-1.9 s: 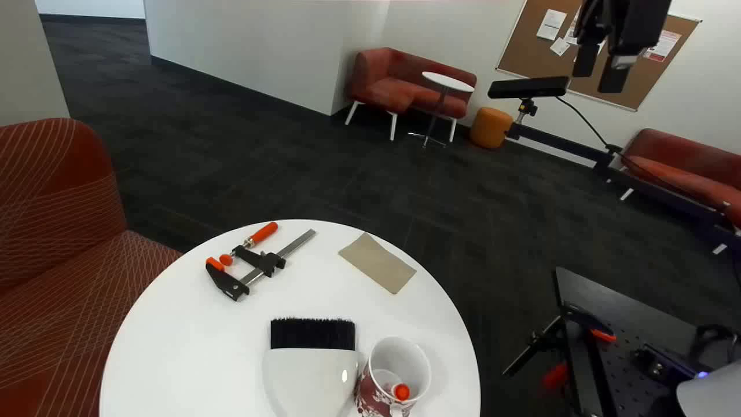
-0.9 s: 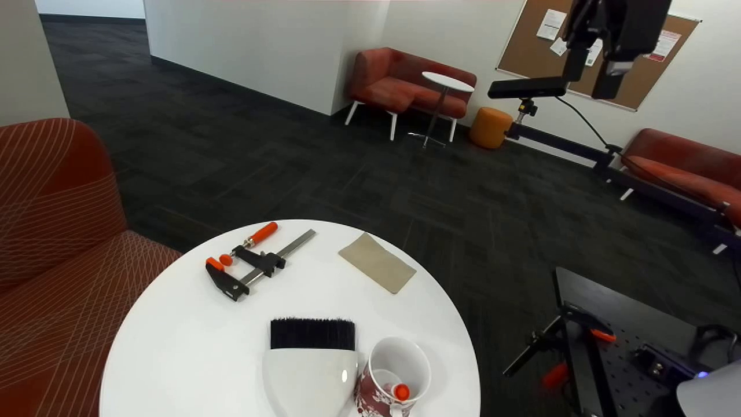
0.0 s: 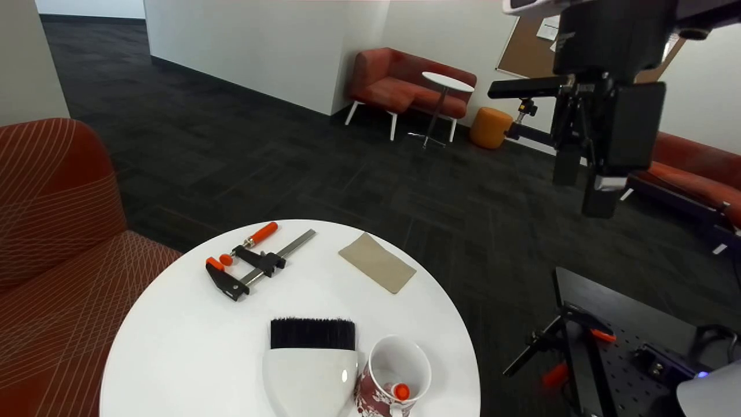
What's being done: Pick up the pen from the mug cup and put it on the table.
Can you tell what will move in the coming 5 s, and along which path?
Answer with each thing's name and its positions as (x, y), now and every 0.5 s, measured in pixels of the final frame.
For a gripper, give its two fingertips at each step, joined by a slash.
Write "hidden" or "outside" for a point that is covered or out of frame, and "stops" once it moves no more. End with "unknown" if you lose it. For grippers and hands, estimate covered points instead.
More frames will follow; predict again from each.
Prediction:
gripper: (559, 187)/(590, 215) (505, 238)/(495, 266) (502, 243)/(491, 272) (482, 262)/(444, 283) (458, 302)/(402, 309) (451, 351)/(392, 357) (450, 353)/(391, 359) (443, 344)/(385, 347) (427, 354)/(391, 356) (424, 370)/(390, 372) (414, 383)/(386, 384)

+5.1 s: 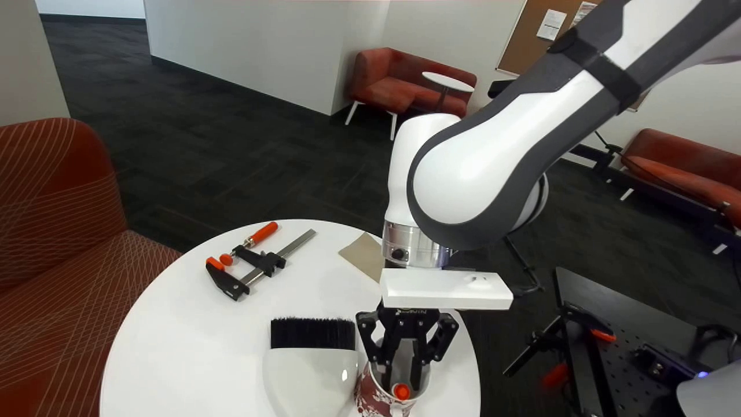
white marker pen with red cap: (393, 389) (400, 386) (411, 372) (429, 339) (426, 268) (421, 264) (403, 244) (371, 239) (345, 248) (332, 272) (331, 284)
gripper: (413, 384)/(386, 385) (405, 390)/(393, 391) (410, 382)/(397, 382) (435, 337)/(422, 338) (433, 267)/(420, 268) (429, 264)/(417, 265) (411, 245)/(399, 245) (369, 221)/(358, 219) (344, 248)/(334, 247) (333, 271)/(323, 271) (329, 284)/(320, 284)

